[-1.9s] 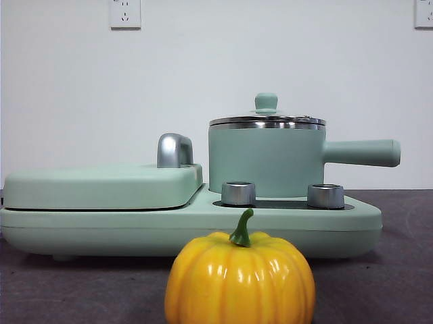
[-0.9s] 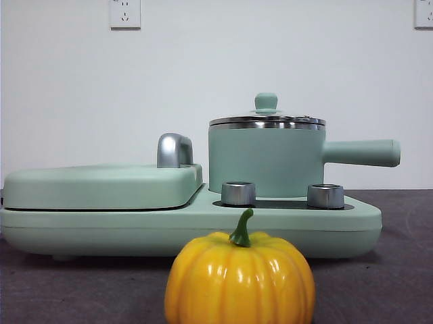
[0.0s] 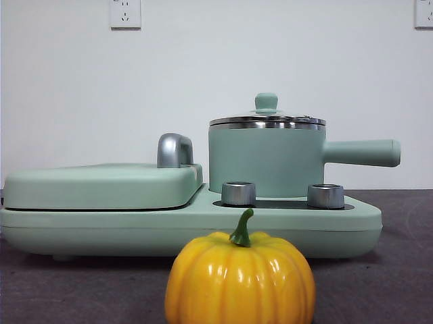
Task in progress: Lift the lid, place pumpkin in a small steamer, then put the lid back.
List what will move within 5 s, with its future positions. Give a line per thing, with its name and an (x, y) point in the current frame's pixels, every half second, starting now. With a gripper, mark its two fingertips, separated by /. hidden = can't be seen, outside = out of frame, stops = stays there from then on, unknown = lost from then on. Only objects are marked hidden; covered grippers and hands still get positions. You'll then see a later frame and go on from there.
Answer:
glass lid with green knob: (267, 114) (267, 114) (267, 114) (267, 114) (267, 114) (265, 112) (258, 76) (200, 43) (160, 45) (128, 51) (127, 51)
left gripper: outside (194, 23)/(234, 1) (233, 73)/(275, 52) (249, 100)/(291, 87) (255, 111)/(289, 105) (260, 108)/(280, 105) (252, 68)/(273, 64) (195, 33)/(216, 30) (157, 35)/(177, 32) (126, 42)/(145, 39) (124, 42)/(143, 39)
right gripper: outside outside outside outside outside outside outside (352, 0)/(401, 7) (285, 68)/(350, 84) (204, 151)/(289, 178) (171, 224)/(271, 225)

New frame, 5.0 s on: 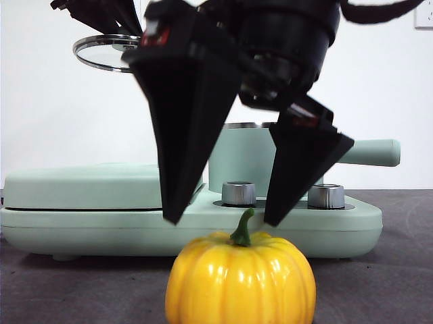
glass lid with green knob: (127, 51) (127, 51) (127, 51) (126, 51) (119, 53) (115, 53) stops
small orange pumpkin: (240, 283) (240, 283) (240, 283) (242, 282) (240, 157) (244, 95) (258, 107) (264, 136) (264, 147) hidden hidden
left gripper: (124, 42)/(143, 39) (124, 42)/(143, 39) (124, 42)/(143, 39) (124, 42)/(143, 39) (117, 43)/(136, 40) (113, 44)/(132, 41) stops
right gripper: (171, 222)/(271, 224) (172, 268)/(272, 253) (173, 320)/(277, 289) (188, 323)/(275, 298) (186, 180)/(276, 171) (204, 104)/(276, 111) (229, 114)/(283, 119) (238, 144)/(289, 144) (236, 162)/(288, 162) (234, 173)/(287, 172) (228, 161)/(284, 161)

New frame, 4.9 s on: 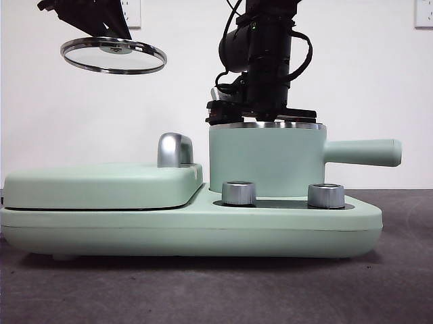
glass lid with green knob: (114, 53) (114, 53) (116, 53) (133, 50) (175, 40) (222, 43) (257, 84) (264, 105) (267, 109) (267, 113) (267, 114)
left gripper: (112, 44)/(132, 41) (112, 44)/(132, 41) (114, 43)/(134, 41) (129, 39)/(149, 36) (169, 27)/(190, 23) (216, 29)/(237, 25) (252, 75)/(274, 71) (258, 100)/(279, 96) (261, 104)/(282, 101) (261, 110)/(281, 107) (255, 112)/(285, 109)
right gripper: (229, 172)/(286, 171) (225, 126)/(278, 129) (233, 56)/(284, 65) (284, 0)/(331, 5) outside outside outside outside outside outside outside

